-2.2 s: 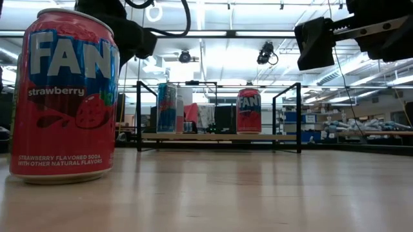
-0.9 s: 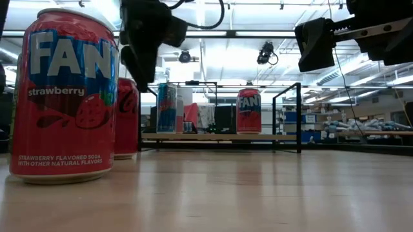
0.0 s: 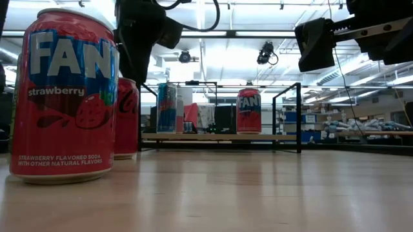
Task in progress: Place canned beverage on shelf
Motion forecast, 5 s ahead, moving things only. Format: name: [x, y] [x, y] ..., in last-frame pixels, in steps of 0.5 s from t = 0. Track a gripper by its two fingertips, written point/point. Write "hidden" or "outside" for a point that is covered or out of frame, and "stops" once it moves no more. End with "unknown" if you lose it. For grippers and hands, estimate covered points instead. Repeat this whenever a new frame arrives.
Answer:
red Coca-Cola can: [116, 119] [116, 119] [116, 119] [126, 112] [151, 97] [175, 81] [193, 78] [203, 85] [205, 85] [208, 90] [210, 95]
robot's left gripper: [134, 93]/[141, 83] [114, 113]/[118, 110] [113, 128]/[114, 127] [119, 125]/[118, 124] [158, 105]/[156, 100] [178, 89]/[177, 84] [192, 88]/[192, 84] [202, 90]/[202, 89] [205, 87]/[207, 87] [212, 85]/[215, 85] [207, 101]/[207, 100]
robot's right gripper: [385, 57]/[300, 67] [387, 56]/[301, 67] [387, 56]/[301, 67] [387, 56]/[301, 66] [294, 86]/[259, 78] [252, 75]/[242, 83] [244, 65]/[239, 78] [249, 74]/[242, 85] [247, 70]/[240, 80] [241, 70]/[237, 79] [246, 76]/[240, 85]

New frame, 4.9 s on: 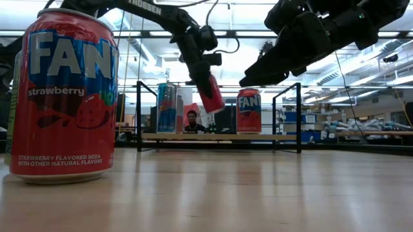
red Coca-Cola can: [210, 94] [209, 99] [208, 104] [207, 107] [205, 108] stops
robot's left gripper: [210, 97]/[211, 97] [208, 104]/[204, 102] [211, 108]/[206, 105] [207, 114]/[201, 112] [206, 113]/[200, 113] [210, 112]/[203, 113] [211, 111]/[202, 113] [212, 100]/[205, 101] [212, 84]/[207, 84] [204, 68]/[203, 64] [205, 72]/[200, 68]
robot's right gripper: [245, 75]/[239, 84] [246, 74]/[240, 84] [257, 87]/[248, 95] [260, 92]/[251, 99] [258, 90]/[250, 98] [263, 88]/[251, 96] [262, 88]/[251, 96] [261, 87]/[251, 95] [261, 86]/[251, 95] [257, 87]/[250, 94] [259, 76]/[255, 82]

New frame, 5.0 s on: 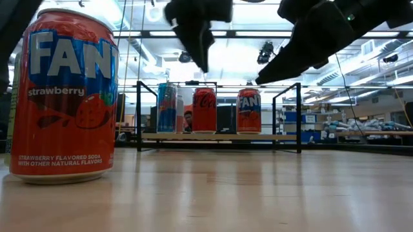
robot's left gripper: [205, 72]/[200, 68] [196, 51]/[194, 42] [192, 45]/[190, 36] [174, 33]/[171, 28] [169, 45]/[169, 40] [167, 51]/[170, 40] [163, 65]/[166, 53] [157, 76]/[160, 65] stops
robot's right gripper: [259, 76]/[255, 82] [242, 65]/[242, 73] [220, 59]/[222, 63] [190, 98]/[192, 90] [196, 128]/[194, 110] [195, 120]/[195, 101] [197, 117]/[197, 105] [198, 118]/[200, 103] [198, 120]/[199, 105] [200, 122]/[202, 108] [203, 123]/[204, 110]

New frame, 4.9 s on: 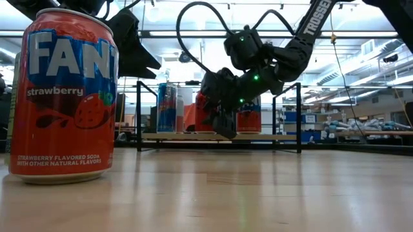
robot's left gripper: [156, 77]/[161, 67] [156, 77]/[161, 67] [156, 77]/[161, 67] [156, 77]/[161, 67] [156, 77]/[161, 67] [156, 77]/[159, 68] [150, 87]/[151, 81] [130, 63]/[100, 46] [113, 23]/[75, 0] [91, 28]/outside [91, 50]/[29, 12]
robot's right gripper: [203, 123]/[204, 110] [204, 124]/[205, 112] [205, 125]/[206, 113] [207, 125]/[208, 113] [206, 125]/[207, 113] [198, 104]/[200, 90] [198, 69]/[199, 65] [220, 80]/[213, 84] [223, 94]/[219, 94] [223, 95]/[218, 93] [221, 92]/[216, 90]

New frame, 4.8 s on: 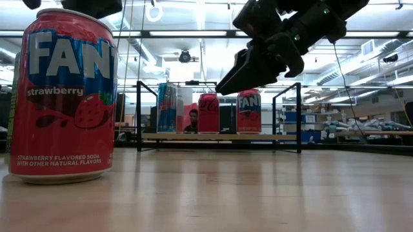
light green Sanzo can: [41, 109] [41, 109] [41, 109] [41, 109] [35, 110] [56, 111] [77, 112] [93, 113] [101, 112] [142, 105] [169, 105]
robot's left gripper: [85, 41]/[34, 7] [92, 61]/[23, 28] [78, 92]/outside [80, 119]/outside [79, 121]/[8, 113] [85, 111]/[16, 106] [116, 97]/[65, 88] [121, 97]/[81, 90] [128, 97]/[89, 92] [164, 87]/[138, 87] [181, 89]/[161, 92]
robot's right gripper: [221, 92]/[216, 91] [220, 92]/[216, 90] [221, 92]/[216, 90] [220, 92]/[216, 90] [220, 92]/[215, 90] [220, 92]/[215, 90] [220, 92]/[215, 90] [221, 93]/[216, 91] [224, 98]/[219, 95] [242, 118]/[235, 113] [256, 128]/[250, 123]

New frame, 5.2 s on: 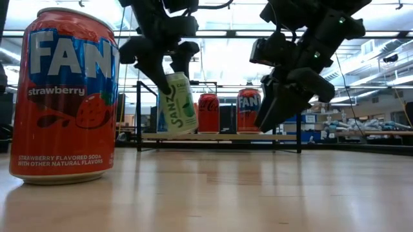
light green Sanzo can: [177, 105] [191, 94] [205, 83] [207, 97] [200, 105] [199, 109] [201, 109] [204, 109] [207, 109] [209, 110] [211, 111]
robot's left gripper: [188, 88]/[169, 93] [207, 64]/[193, 71] [210, 69]/[197, 76] [213, 84]/[200, 91] [209, 89]/[195, 96] [206, 97]/[193, 103] [208, 96]/[195, 103] [210, 95]/[194, 104] [210, 95]/[196, 103] [210, 93]/[200, 102] [211, 89]/[201, 98]
robot's right gripper: [262, 130]/[256, 126] [268, 131]/[261, 125] [268, 129]/[261, 123] [266, 128]/[260, 122] [263, 126]/[257, 120] [261, 124]/[255, 119] stops

